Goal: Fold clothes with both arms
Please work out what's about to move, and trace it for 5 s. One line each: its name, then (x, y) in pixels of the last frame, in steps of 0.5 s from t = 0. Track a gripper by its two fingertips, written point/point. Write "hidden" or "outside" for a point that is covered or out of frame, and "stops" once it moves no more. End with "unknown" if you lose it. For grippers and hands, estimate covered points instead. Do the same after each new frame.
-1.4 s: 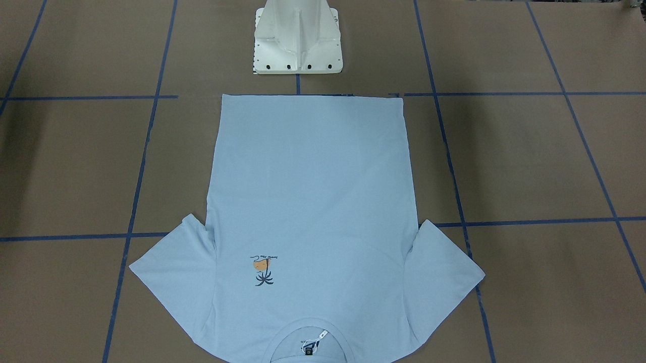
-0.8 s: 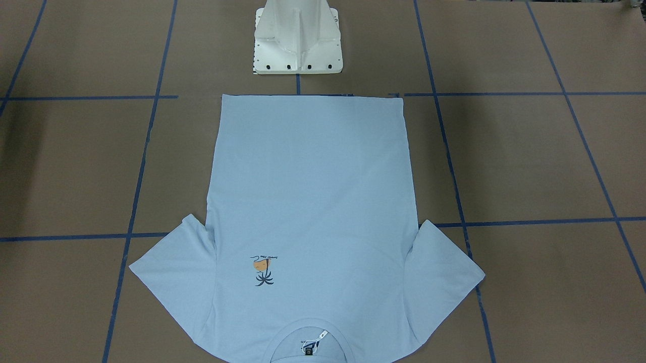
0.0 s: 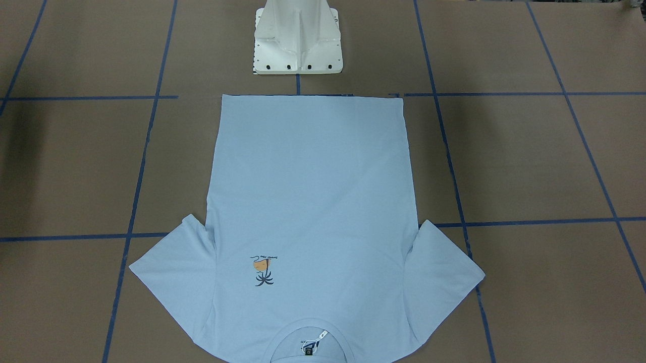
robot's left gripper: outside outside outside/(636, 137) stops
robot's right gripper: outside (27, 223)/outside (115, 264)/(74, 269) (151, 281)/(119, 274) (151, 276)/(125, 267) (150, 272)/(127, 264) (145, 270)/(125, 263) (141, 270)/(127, 265) (134, 268)/(134, 268) (147, 264)/(147, 264) (202, 257)/(202, 257)

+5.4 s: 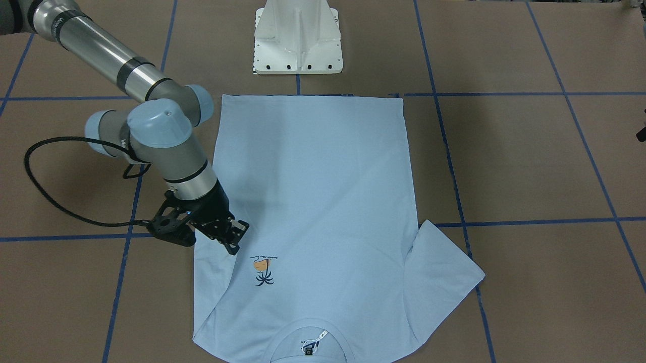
robot's left gripper: outside/(636, 139) outside/(636, 139) (632, 175)/(593, 161) (529, 208)/(494, 200) (508, 258)/(475, 254) (497, 272)/(469, 271) (482, 278)/(469, 277) (458, 274)/(458, 274) (401, 266)/(400, 266) (384, 282)/(383, 282) (384, 236)/(361, 235)
robot's right gripper: (254, 250)/(254, 250) (288, 260)/(288, 260) (294, 265)/(279, 260) (286, 235)/(250, 230) (228, 200)/(193, 201) (191, 198)/(154, 201) (182, 200)/(144, 203) (176, 202)/(138, 205) (163, 204)/(123, 208) (164, 205)/(125, 208) (200, 185)/(167, 184)

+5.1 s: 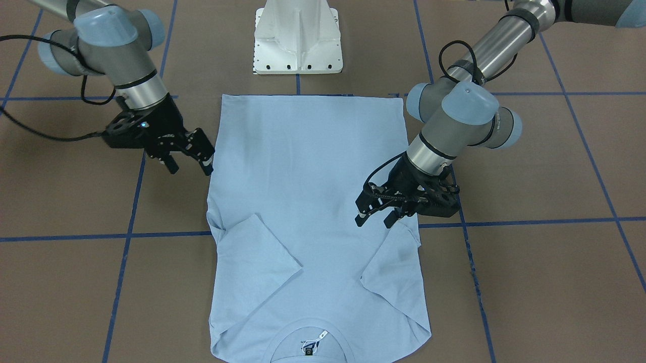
robot's left gripper: (386, 226)/(359, 225) (390, 208)/(365, 205) (391, 208)/(366, 205) (391, 208)/(366, 205) (390, 207)/(365, 204) (393, 166)/(365, 162) (418, 124)/(391, 122) (414, 109)/(390, 110) (409, 106)/(389, 108) (405, 104)/(388, 106) (397, 100)/(387, 101)
robot's right gripper: (212, 173)/(179, 171) (251, 105)/(224, 100) (241, 97)/(219, 91) (235, 102)/(220, 97) (225, 101)/(223, 100) (226, 98)/(225, 98) (228, 95)/(228, 94) stops

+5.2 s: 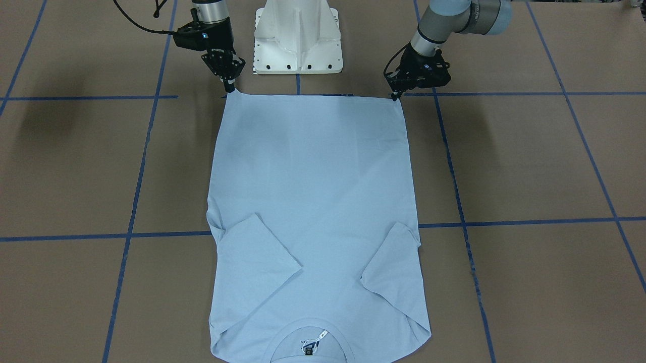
light blue T-shirt: (315, 233) (312, 219) (309, 206) (309, 204) (310, 214) (312, 231) (314, 247) stops
robot's left gripper: (393, 101)/(391, 101) (387, 93)/(386, 93) (365, 55)/(365, 55) (366, 55)/(366, 55) (390, 111)/(390, 111) (407, 185)/(407, 185) (434, 248)/(434, 248) (435, 263)/(435, 263) (436, 267)/(435, 267) (444, 263)/(428, 264) (440, 252)/(421, 253)
robot's right gripper: (231, 93)/(230, 93) (228, 92)/(227, 92) (212, 73)/(211, 73) (211, 82)/(211, 82) (214, 145)/(214, 145) (201, 233)/(201, 233) (201, 289)/(200, 289) (208, 295)/(208, 295) (210, 296)/(208, 296) (223, 295)/(198, 286) (220, 232)/(195, 222)

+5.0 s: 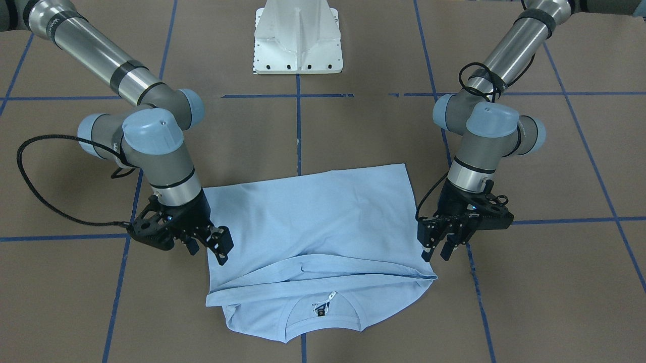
light blue T-shirt: (316, 250) (316, 250) (316, 250) (316, 250) (316, 250) (315, 248) (302, 220) (281, 176) (268, 147) stops
robot's left gripper: (440, 253)/(422, 254) (439, 242)/(419, 242) (441, 240)/(422, 240) (442, 241)/(423, 241) (444, 241)/(424, 241) (445, 239)/(426, 239) (436, 233)/(417, 232) (415, 210)/(393, 206) (392, 165)/(373, 162) (391, 143)/(373, 145) (380, 142)/(367, 144)
robot's right gripper: (221, 238)/(196, 228) (214, 201)/(193, 189) (213, 199)/(196, 189) (215, 197)/(199, 188) (212, 197)/(203, 192) (207, 195)/(207, 194) (211, 135)/(210, 135) (227, 59)/(227, 59) (231, 60)/(219, 56) (225, 102)/(200, 92) (224, 124)/(200, 113)

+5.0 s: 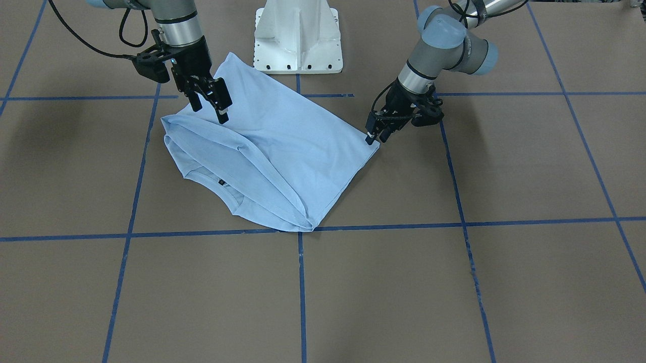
light blue T-shirt: (268, 147) (271, 151) (274, 154) (279, 162) (291, 187) (303, 212) (308, 222) stops
robot's left gripper: (381, 142)/(367, 144) (377, 143)/(368, 145) (373, 144)/(372, 144) (380, 190)/(380, 190) (388, 279)/(388, 279) (381, 297)/(376, 298) (401, 257)/(386, 258) (406, 253)/(392, 255) (411, 253)/(396, 255) stops
robot's right gripper: (224, 124)/(200, 112) (223, 126)/(199, 115) (223, 126)/(199, 115) (230, 125)/(206, 114) (239, 128)/(215, 119) (242, 130)/(217, 122) (272, 130)/(240, 130) (287, 130)/(263, 136) (285, 134)/(271, 138) (275, 139)/(275, 139) (258, 136)/(258, 136)

